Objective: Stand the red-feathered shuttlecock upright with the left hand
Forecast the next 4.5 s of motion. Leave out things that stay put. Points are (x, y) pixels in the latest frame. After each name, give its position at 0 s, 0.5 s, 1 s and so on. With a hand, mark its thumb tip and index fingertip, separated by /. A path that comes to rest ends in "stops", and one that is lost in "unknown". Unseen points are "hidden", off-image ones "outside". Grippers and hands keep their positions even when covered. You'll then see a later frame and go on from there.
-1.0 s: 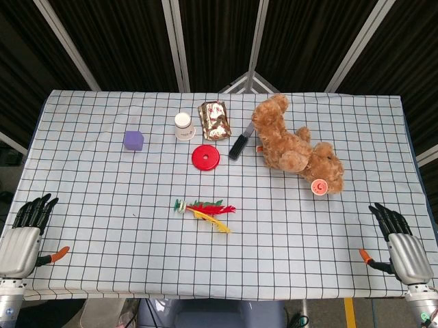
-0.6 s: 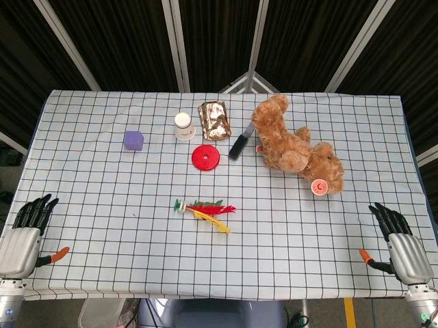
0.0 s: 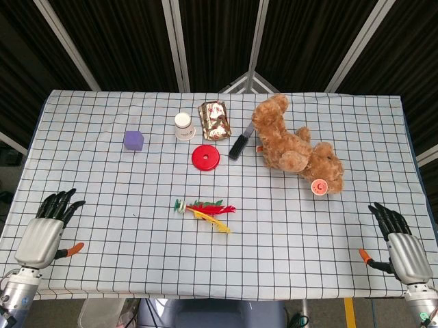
red-feathered shuttlecock: (204, 212) (204, 212) (204, 212) (204, 212) (204, 212) (204, 212) (203, 208) (187, 196) (174, 197) (169, 197)
left robot hand: (83, 244)/(85, 202) (144, 221)/(151, 199) (188, 225)/(200, 206) (203, 232)/(213, 214) (218, 234)/(227, 218) (224, 232)/(232, 220) (225, 225)/(228, 217) (201, 206)/(201, 202) (172, 206)/(171, 202) (167, 219)/(169, 177)

